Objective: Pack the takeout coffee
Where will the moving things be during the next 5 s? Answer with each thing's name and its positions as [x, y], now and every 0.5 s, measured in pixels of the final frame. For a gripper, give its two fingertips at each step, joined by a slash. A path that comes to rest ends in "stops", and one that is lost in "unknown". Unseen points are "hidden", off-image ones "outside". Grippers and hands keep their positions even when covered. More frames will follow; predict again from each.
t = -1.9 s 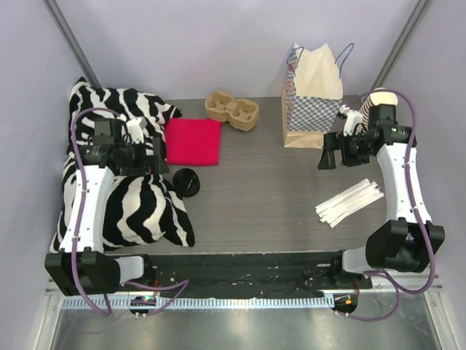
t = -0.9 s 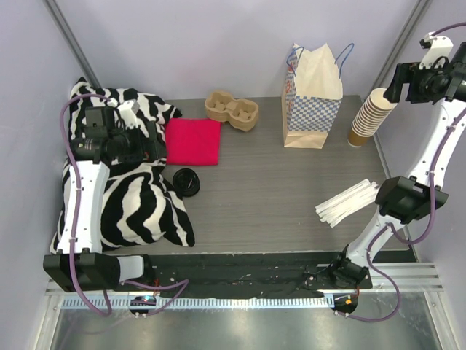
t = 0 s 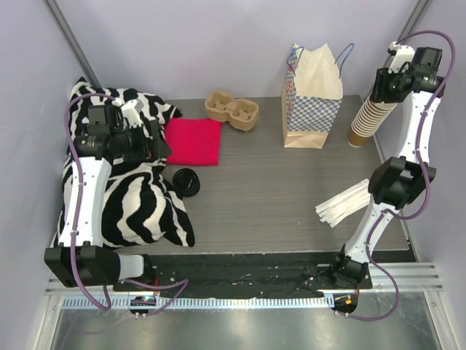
brown paper cup: [381, 103] [382, 103] [384, 101] [387, 95] [394, 80] [314, 118] [261, 183] [246, 193] hidden hidden [250, 192]
robot's left gripper: [148, 154]/[171, 151] [149, 153]/[171, 151] [149, 153]/[171, 151] [149, 153]/[171, 151] [149, 153]/[171, 150] [145, 156]/[167, 153] [147, 165]/[169, 162] [149, 167]/[171, 167] [150, 166]/[172, 167] [154, 168]/[176, 172] [177, 177]/[188, 184]
robot's right gripper: [370, 98]/[381, 97] [373, 100]/[375, 99] [375, 98]/[376, 98] [378, 91]/[379, 91] [389, 73]/[390, 73] [314, 112]/[314, 112] [258, 187]/[258, 186] [240, 198]/[240, 197] [242, 198]/[243, 197] [240, 204]/[245, 187] [253, 169]/[267, 152]

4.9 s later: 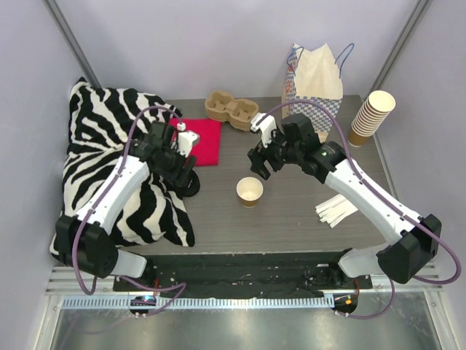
black cup lid: [186, 182] [186, 182] [186, 182] [186, 182] [184, 182] [182, 182] [182, 177] [187, 170] [210, 173] [215, 170] [227, 162]
robot's left gripper: [175, 175]/[187, 183] [181, 182]/[189, 188] [184, 184]/[190, 190] [185, 187]/[190, 192] [186, 188]/[190, 192] [188, 190]/[189, 190] [188, 186]/[188, 186] [198, 175]/[198, 175] [218, 180]/[218, 180] [222, 180]/[222, 180] [218, 175]/[223, 186]
robot's right gripper: [251, 169]/[265, 151] [254, 170]/[267, 154] [252, 170]/[266, 155] [252, 170]/[266, 154] [252, 170]/[265, 154] [252, 169]/[265, 154] [251, 168]/[265, 153] [242, 153]/[257, 144] [225, 149]/[238, 148] [219, 158]/[228, 158] [221, 160]/[224, 161]

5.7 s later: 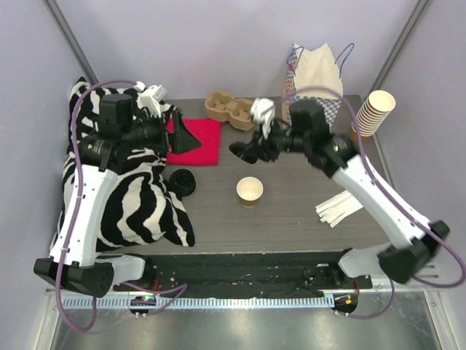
black cup lid: [243, 152] [240, 175] [237, 181] [236, 183] [236, 184] [237, 185] [240, 180] [240, 178] [240, 177] stops
robot's left gripper: [182, 140]/[201, 143] [205, 166]/[209, 149] [214, 176]/[219, 164] [222, 183]/[227, 174] [230, 186]/[231, 183] [233, 182]/[234, 180] [236, 178]/[237, 176] [237, 176]/[238, 174] [237, 175]/[238, 173] stops
robot's right gripper: [247, 149]/[250, 144] [245, 185]/[244, 180] [239, 190]/[239, 187] [238, 194]/[238, 191] [239, 196]/[238, 193] [254, 201]/[254, 184] [260, 157]/[273, 146] [253, 175]/[259, 175] [254, 174]/[259, 175] stops

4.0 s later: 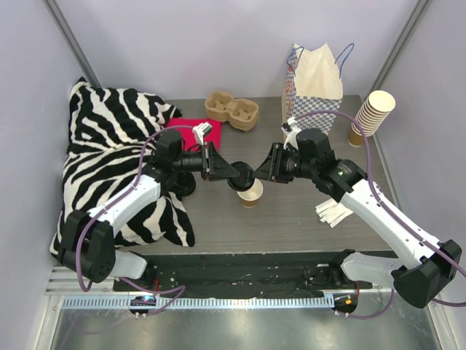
black cup lid: [240, 176] [240, 175] [240, 173] [240, 170] [241, 167] [241, 166] [242, 167] [242, 167] [244, 166] [256, 172] [250, 185]
robot's left gripper: [237, 174]/[238, 173] [238, 173]/[239, 171] [238, 172]/[239, 170] [239, 169]/[240, 167] [239, 166]/[240, 164] [240, 165]/[240, 164] [240, 166]/[240, 164] [239, 166]/[240, 164] [233, 179]/[239, 168] [193, 170]/[208, 166] [189, 172]/[205, 170]
robot's right gripper: [254, 174]/[259, 175] [253, 175]/[256, 176] [252, 172]/[256, 173] [251, 173]/[256, 175] [251, 170]/[254, 171] [252, 168]/[255, 169] [253, 164]/[255, 166] [253, 166]/[254, 166] [259, 164]/[259, 164] [268, 166]/[269, 166] [259, 178]/[259, 178]

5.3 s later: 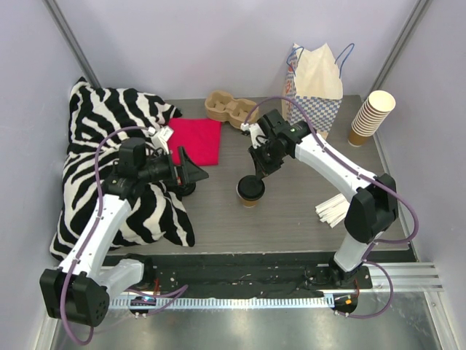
robot's left gripper: [193, 175]/[207, 174] [201, 156]/[213, 157] [212, 161]/[220, 159] [219, 164]/[226, 162] [219, 163]/[226, 162] [219, 163]/[226, 162] [219, 163]/[226, 162] [219, 164]/[226, 162] [219, 164]/[226, 162] [222, 170]/[226, 168] [234, 182]/[234, 182]
robot's right gripper: [259, 178]/[259, 178] [252, 172]/[252, 172] [255, 179]/[255, 179] [255, 174]/[255, 174] [255, 175]/[255, 175] [255, 175]/[255, 175] [256, 176]/[256, 176] [255, 178]/[256, 177] [252, 180]/[257, 175] [258, 167]/[260, 166] [249, 186]/[249, 186]

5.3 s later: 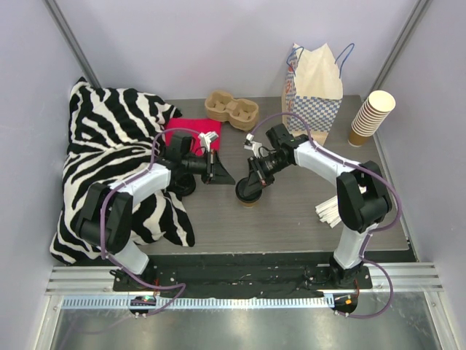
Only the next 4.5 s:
robot's left gripper: [235, 182]/[235, 182] [242, 184]/[242, 184] [246, 185]/[246, 185] stops
robot's right gripper: [246, 194]/[246, 194] [245, 197]/[245, 197] [248, 193]/[249, 193] [250, 193]/[251, 193] [252, 193]/[252, 193] [252, 192]/[252, 192] [254, 188]/[254, 188] [251, 184]/[251, 184] stops

